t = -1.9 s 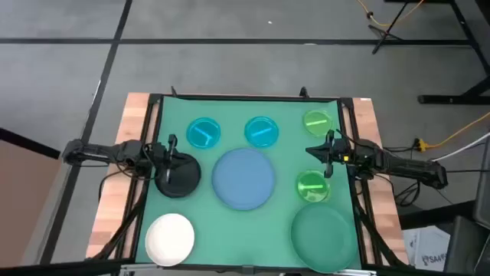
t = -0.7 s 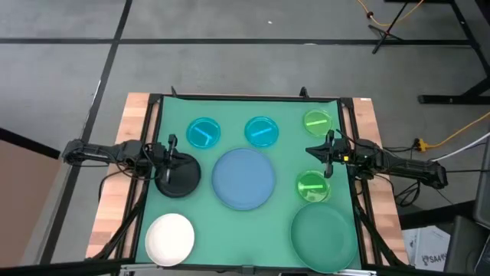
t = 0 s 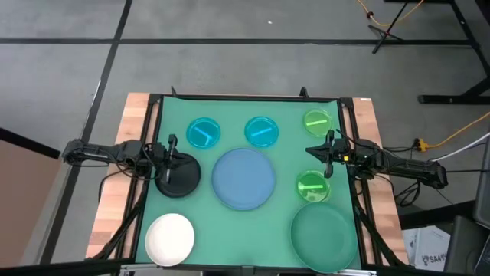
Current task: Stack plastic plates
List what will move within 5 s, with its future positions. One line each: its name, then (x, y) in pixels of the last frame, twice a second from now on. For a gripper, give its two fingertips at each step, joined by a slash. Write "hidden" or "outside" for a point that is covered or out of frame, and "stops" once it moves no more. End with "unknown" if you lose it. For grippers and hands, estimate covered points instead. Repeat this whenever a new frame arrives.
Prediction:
robot's left gripper: (194, 161)/(194, 161) (190, 154)/(190, 154) (190, 147)/(190, 148) (216, 155)/(216, 155) (255, 181)/(255, 181) (284, 194)/(284, 195) (295, 202)/(296, 211) (294, 205)/(297, 214) stops
robot's right gripper: (306, 150)/(306, 150) (308, 146)/(308, 146) (309, 145)/(309, 145) (310, 144)/(310, 144) (307, 149)/(307, 149) (309, 159)/(309, 159) stops

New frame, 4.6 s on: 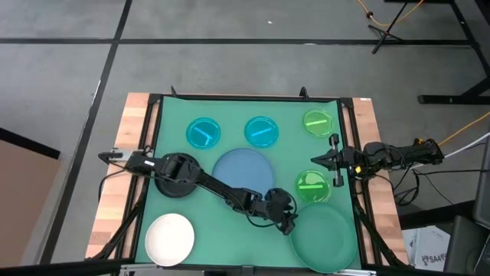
large green plate: (324, 238) (324, 238) (324, 238) (324, 238) (323, 237) (322, 236) (316, 245) (305, 244) (291, 233) (279, 217) (262, 190)
robot's left gripper: (293, 208)/(298, 215) (293, 209)/(297, 216) (294, 214)/(298, 222) (293, 206)/(298, 215) (294, 209)/(298, 217) (291, 216)/(295, 223) (295, 217)/(295, 218) (292, 213)/(292, 213) (281, 202)/(281, 203) (267, 188)/(267, 188) (247, 159)/(247, 159)

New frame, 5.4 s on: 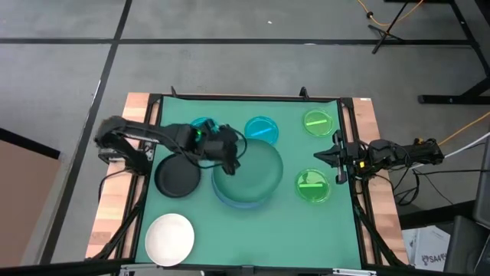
black plate: (178, 175) (178, 175) (178, 175) (178, 175) (178, 175) (178, 175) (178, 175) (178, 175) (177, 172) (178, 169) (186, 166)
robot's left gripper: (232, 143)/(233, 143) (230, 149)/(230, 149) (228, 154)/(228, 154) (226, 153)/(228, 156) (225, 161)/(227, 165) (216, 188)/(217, 193) (196, 189)/(198, 193) (189, 193)/(191, 198) (187, 190)/(189, 195) (188, 188)/(188, 188) (190, 185)/(190, 185)

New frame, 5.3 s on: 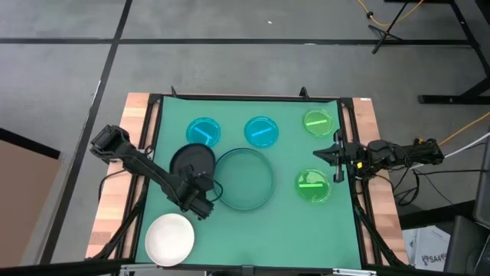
black plate: (192, 165) (223, 164) (241, 177) stops
white plate: (170, 239) (170, 239) (170, 239) (170, 239) (170, 239) (170, 239) (170, 239) (170, 239) (169, 238) (177, 220) (208, 205)
robot's left gripper: (199, 184)/(200, 185) (225, 187)/(225, 187) (239, 197)/(239, 197) (239, 194)/(239, 197) (236, 208)/(237, 213) (235, 241)/(236, 247) (196, 253)/(199, 256) (189, 248)/(193, 251) (189, 247)/(190, 248) (189, 238)/(189, 238) (212, 228)/(212, 228)
robot's right gripper: (314, 153)/(314, 153) (314, 152)/(314, 152) (314, 152)/(314, 152) (314, 152)/(314, 152) (313, 156)/(313, 156) (310, 163)/(310, 163) stops

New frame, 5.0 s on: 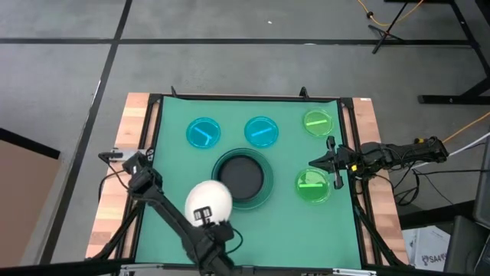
white plate: (208, 205) (235, 180) (240, 174) (240, 174) (239, 177) stops
robot's left gripper: (212, 228)/(212, 228) (233, 202)/(233, 203) (235, 192)/(234, 192) (236, 194)/(236, 196) (239, 190)/(238, 195) (228, 162)/(229, 167) (205, 155)/(205, 160) (199, 150)/(200, 154) (199, 145)/(199, 149) stops

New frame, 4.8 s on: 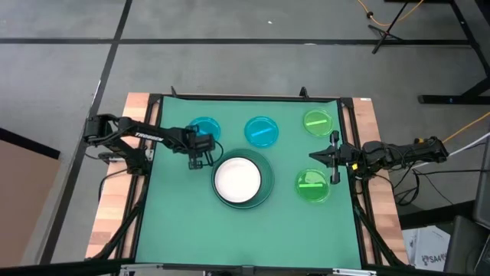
small translucent blue plate: (204, 132) (203, 131) (208, 130) (231, 135) (241, 172) (239, 176) stops
robot's left gripper: (199, 146)/(200, 150) (200, 146)/(200, 148) (209, 144)/(209, 144) (230, 152)/(230, 152) (237, 185)/(237, 185) (232, 192)/(232, 193) (232, 194)/(232, 194) (232, 189)/(232, 192) (240, 187)/(240, 192) (248, 158)/(250, 163) (243, 130)/(248, 135)

